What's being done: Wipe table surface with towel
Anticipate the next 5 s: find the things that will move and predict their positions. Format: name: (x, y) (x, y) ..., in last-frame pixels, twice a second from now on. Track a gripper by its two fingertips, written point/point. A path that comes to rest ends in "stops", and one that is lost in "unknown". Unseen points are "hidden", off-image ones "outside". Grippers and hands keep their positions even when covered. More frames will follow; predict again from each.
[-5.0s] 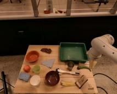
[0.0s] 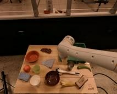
robot gripper: (66, 64)/(64, 62) (65, 64)/(63, 62) (63, 65)/(61, 62) (62, 65)/(60, 62) (61, 65)/(59, 62) (60, 65)/(57, 62) (58, 65)/(56, 62) (57, 65)/(55, 61) (56, 65)/(54, 61) (54, 65)/(52, 61) (53, 65)/(51, 61)

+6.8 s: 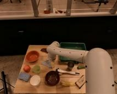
grey towel: (48, 63) (48, 63) (48, 63) (47, 63) (48, 63) (50, 63) (48, 62) (47, 64) (46, 66) (49, 64) (50, 64)
robot gripper: (52, 67)/(49, 62) (52, 67)/(50, 63) (51, 66)/(49, 63) (50, 65)/(49, 63) (51, 65)/(50, 63) (52, 64)/(51, 63) (50, 63)/(50, 62) (49, 64)/(48, 63) (49, 66)/(48, 65) (52, 64)/(51, 63) (53, 64)/(52, 63)

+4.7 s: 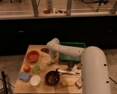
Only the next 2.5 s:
grey towel: (51, 63) (50, 64) (49, 66) (49, 66) (47, 65) (45, 64)
robot gripper: (54, 63)/(53, 62) (53, 64)/(52, 63) (52, 65)/(51, 64) (51, 66)/(51, 65) (50, 65)/(49, 64) (48, 63)/(47, 62)

